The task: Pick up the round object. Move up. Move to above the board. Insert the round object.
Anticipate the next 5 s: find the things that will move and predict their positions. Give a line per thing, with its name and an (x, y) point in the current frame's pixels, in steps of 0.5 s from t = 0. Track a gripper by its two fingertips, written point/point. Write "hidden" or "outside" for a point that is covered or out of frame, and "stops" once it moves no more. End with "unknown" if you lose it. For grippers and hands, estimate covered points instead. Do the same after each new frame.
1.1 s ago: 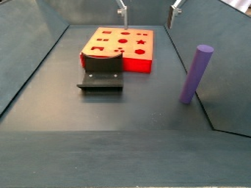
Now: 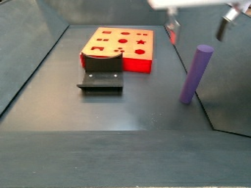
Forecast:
purple cylinder: (197, 74) (200, 74) (202, 74) (203, 73) (204, 69) (211, 54) (218, 40) (205, 28) (192, 16) (172, 7) (155, 3)
gripper: (176, 42)/(215, 40) (187, 62)/(224, 60) (195, 63)/(212, 62) (197, 62)/(213, 61) (198, 59)/(214, 58) (203, 42)/(221, 41) (218, 23)/(237, 22) outside outside outside outside

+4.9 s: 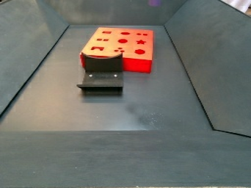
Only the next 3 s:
purple cylinder: (155, 3) hidden (134, 4) (125, 12) (122, 17) (122, 21) (125, 26)
gripper: outside outside outside outside (115, 1)/(126, 2) (116, 5)/(127, 6) (121, 12)/(132, 13)

